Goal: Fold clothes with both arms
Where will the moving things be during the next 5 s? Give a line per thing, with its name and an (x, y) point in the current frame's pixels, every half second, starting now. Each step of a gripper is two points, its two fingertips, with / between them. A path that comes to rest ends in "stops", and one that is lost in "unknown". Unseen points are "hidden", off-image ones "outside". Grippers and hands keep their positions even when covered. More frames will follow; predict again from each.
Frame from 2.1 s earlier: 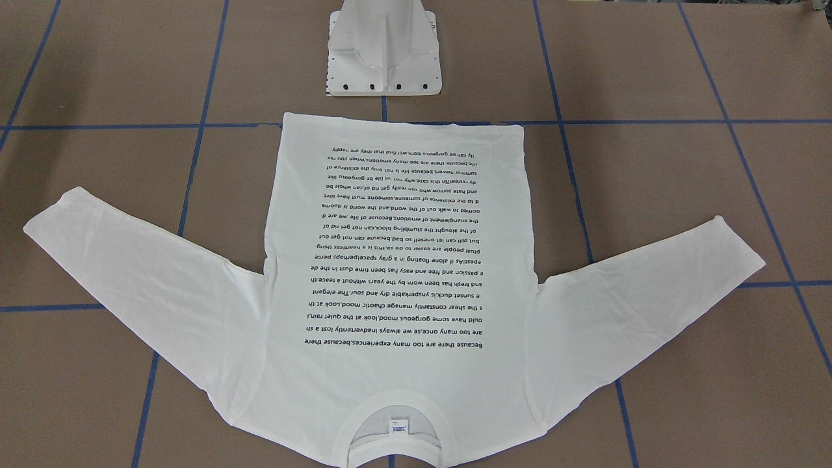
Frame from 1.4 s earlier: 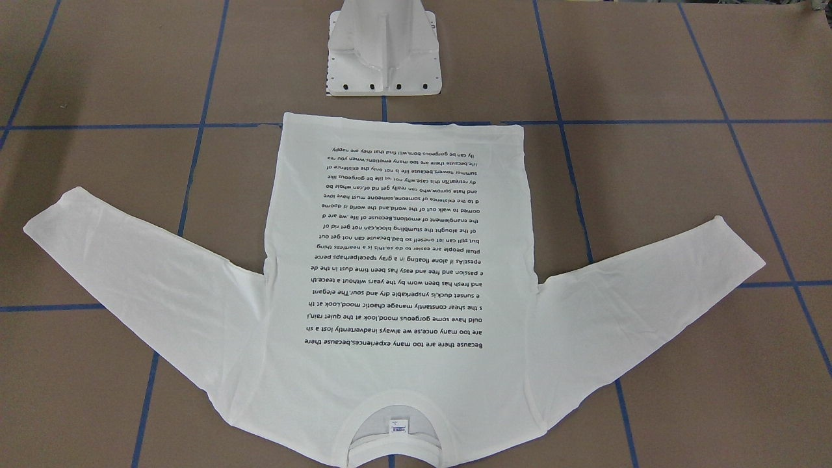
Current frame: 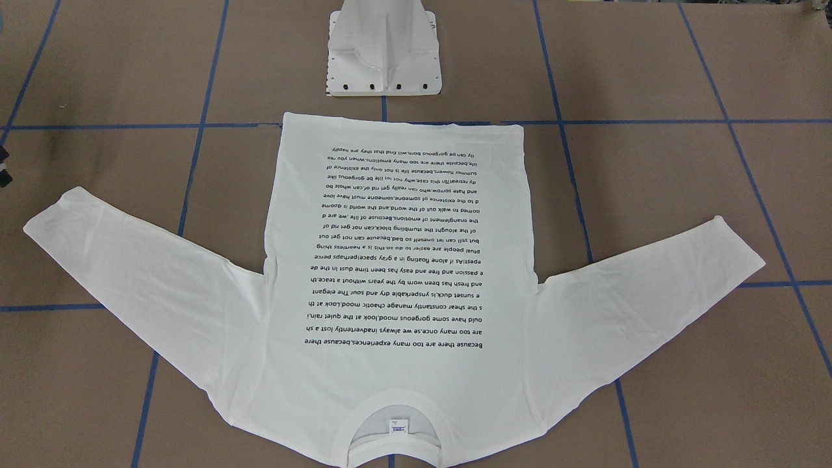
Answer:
white long-sleeve shirt with black text: (395, 296) (395, 296) (395, 296) (395, 296) (395, 296) (395, 296) (395, 296) (402, 298) (414, 300) (427, 299) (434, 298)
robot's right gripper: (5, 185)/outside (79, 198)/(44, 191) (79, 202)/(52, 195) (76, 203)/(50, 196) (78, 203)/(54, 197) (76, 202)/(66, 199) (73, 199)/(72, 199) (80, 239)/(79, 239) (197, 278)/(195, 278) (374, 289)/(372, 289) (467, 281)/(465, 281)

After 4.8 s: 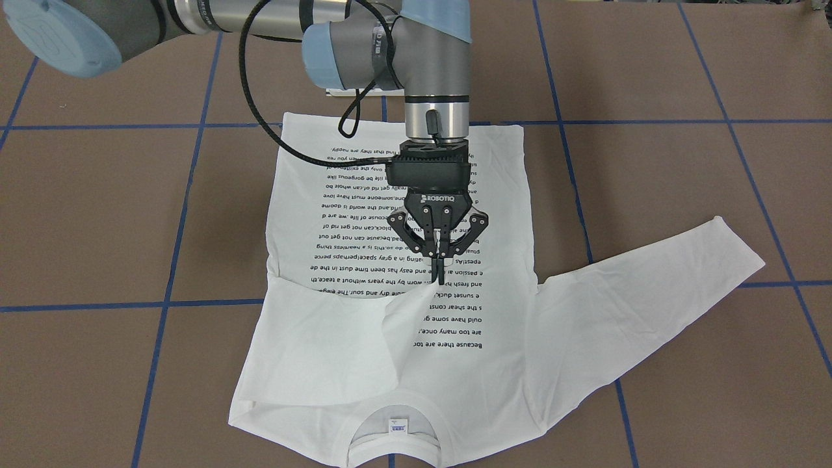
robot's left gripper: outside outside outside outside outside outside (804, 209)/(754, 194) (757, 221)/(715, 210) (748, 223)/(709, 213) (737, 231)/(706, 224) (731, 231)/(701, 223)
robot's right gripper: (437, 285)/(435, 285) (487, 268)/(486, 268) (508, 246)/(499, 246) (513, 256)/(464, 253) (416, 302)/(357, 292) (174, 282)/(105, 287) (17, 217)/outside outside stops

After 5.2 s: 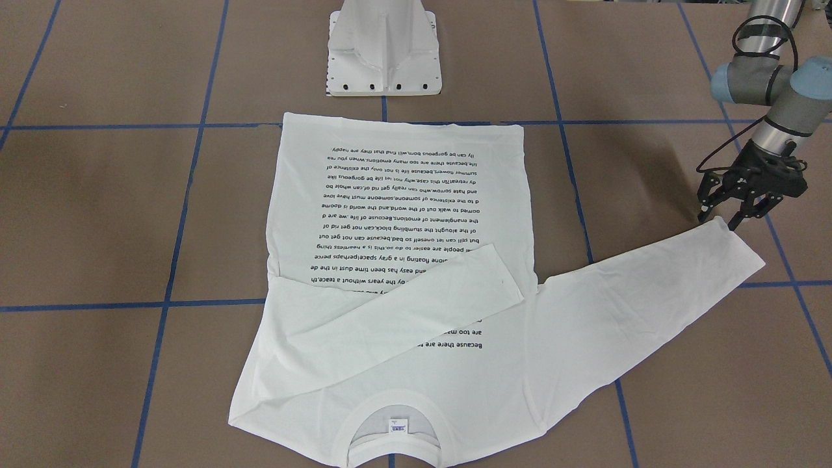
white long-sleeve shirt with black text: (434, 298) (432, 298) (429, 299) (427, 299) (414, 298) (400, 298) stops
robot's left gripper: (728, 229)/(700, 221) (716, 226)/(708, 224) (705, 224)/(705, 224) (661, 224)/(660, 224) (554, 247)/(553, 246) (410, 221)/(409, 220) (354, 213)/(353, 212) (355, 212)/(328, 198) (428, 236)/(380, 210) (568, 270)/(516, 236) (651, 272)/(598, 235)
robot's right gripper: outside outside outside outside outside outside outside outside (125, 240)/(59, 242) (263, 267)/(206, 263) (371, 270)/(320, 259)

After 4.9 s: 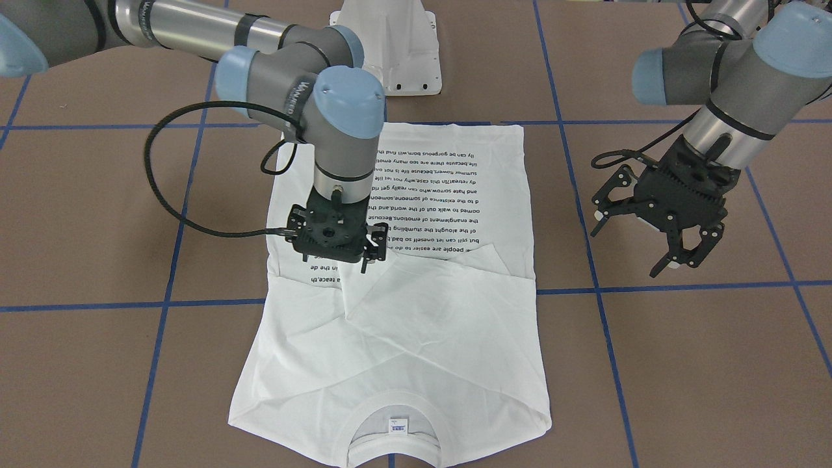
robot's right gripper: (359, 269)/(307, 259) (405, 264)/(360, 252) (403, 262)/(376, 254) (398, 261)/(375, 255) (401, 262)/(376, 256) (401, 265)/(380, 260) (391, 264)/(387, 263) (382, 263)/(382, 262) (327, 275)/(327, 274) (292, 272)/(291, 271) (281, 273)/(280, 272)

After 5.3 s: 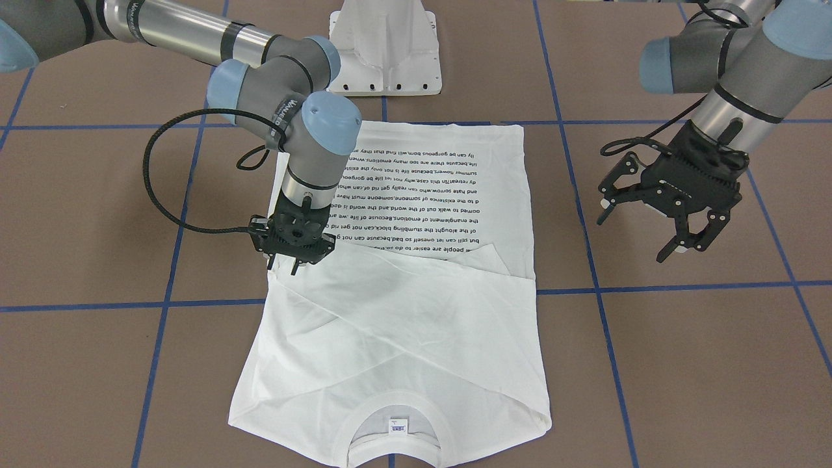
robot's left gripper: (656, 258)/(601, 223) (636, 201)/(585, 176) (588, 166)/(544, 151) (545, 144)/(507, 138) (536, 142)/(507, 139) (531, 141)/(509, 139) (526, 138)/(506, 135) (521, 136)/(506, 134) (511, 131)/(510, 131) (499, 121)/(498, 121) (492, 118)/(491, 118)
robot's right gripper: (290, 270)/(273, 267) (295, 208)/(245, 202) (301, 159)/(257, 154) (301, 143)/(258, 138) (301, 142)/(258, 138) (300, 143)/(257, 138) (300, 143)/(257, 139) (300, 144)/(256, 139) (300, 144)/(257, 139) (302, 135)/(263, 129) (298, 129)/(268, 124)

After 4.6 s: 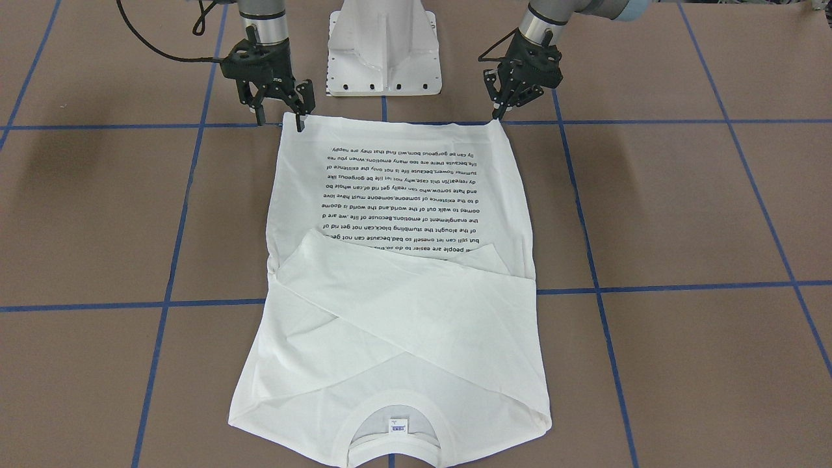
white long-sleeve shirt with black text: (397, 296) (397, 296) (397, 296) (396, 295) (395, 288) (394, 282) (390, 239) (385, 194) (387, 209) (390, 248) (393, 270)
robot's left gripper: (496, 119)/(495, 119) (491, 118)/(491, 118) (491, 118)/(490, 118) (492, 118)/(492, 117) (493, 116)/(492, 116) (489, 106)/(488, 106) (485, 43)/(484, 43) (489, 15)/(488, 14) (505, 75)/(504, 75) (534, 160)/(533, 160) (538, 249)/(537, 249)
robot's right gripper: (301, 131)/(264, 125) (297, 129)/(270, 125) (298, 129)/(274, 126) (297, 127)/(279, 124) (297, 125)/(285, 124) (286, 120)/(285, 120) (250, 62)/(249, 62) (236, 39)/(235, 39) (229, 66)/(228, 66) (226, 147)/(225, 147) (243, 246)/(241, 245)

